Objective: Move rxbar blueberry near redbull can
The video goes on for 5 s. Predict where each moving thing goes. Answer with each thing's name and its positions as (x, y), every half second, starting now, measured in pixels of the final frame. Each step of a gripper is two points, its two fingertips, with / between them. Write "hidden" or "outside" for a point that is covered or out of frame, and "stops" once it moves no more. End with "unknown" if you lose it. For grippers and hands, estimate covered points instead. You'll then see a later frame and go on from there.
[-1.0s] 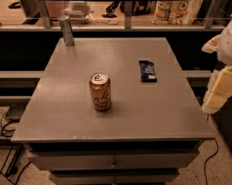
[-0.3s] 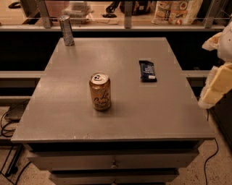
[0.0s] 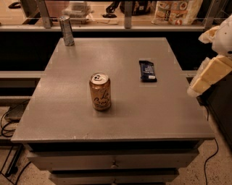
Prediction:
robot gripper: (190, 93)/(200, 38) (186, 93)/(196, 41) (170, 90)/(183, 46) (157, 87)/(171, 49) (150, 85)/(163, 51) (145, 84)/(159, 51) (142, 83)/(157, 51) (139, 82)/(155, 51) (138, 82)/(156, 53) (140, 83)/(155, 59) (140, 81)/(151, 64)

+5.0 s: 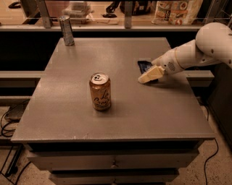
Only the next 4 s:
dark blue snack bar: (148, 72) (144, 70) (140, 61) (136, 49) (132, 36) (118, 41) (106, 44) (95, 44) (83, 45)
robot gripper: (140, 81)/(151, 64) (139, 77)/(146, 64) (136, 67)/(141, 55) (132, 55)/(137, 42) (129, 43)/(133, 29) (114, 47)/(119, 34) (101, 49)/(108, 37) (90, 50)/(97, 38) (78, 50)/(86, 40)

